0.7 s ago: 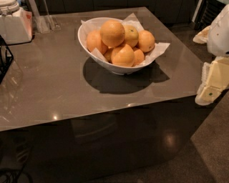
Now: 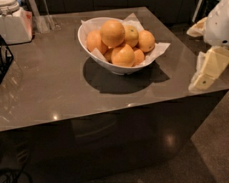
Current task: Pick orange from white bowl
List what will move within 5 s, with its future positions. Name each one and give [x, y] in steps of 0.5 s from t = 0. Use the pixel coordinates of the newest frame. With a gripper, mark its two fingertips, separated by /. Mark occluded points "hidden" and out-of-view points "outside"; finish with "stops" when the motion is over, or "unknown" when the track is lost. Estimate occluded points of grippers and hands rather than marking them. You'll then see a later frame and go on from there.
large orange: [113, 33] [113, 33] [113, 33] [113, 33] [113, 33] [113, 33] [113, 33] [112, 33] [112, 33] [112, 33] [119, 34]
robot gripper with cream fingers: [192, 90]/[187, 33] [177, 76]/[172, 25] [161, 62]/[156, 18] [145, 53]/[140, 14] [132, 51]/[126, 16] [122, 51]/[117, 18] [116, 52]/[112, 21] [113, 49]/[110, 24] [111, 48]/[109, 26] [111, 47]/[109, 26] [117, 49]/[116, 27]

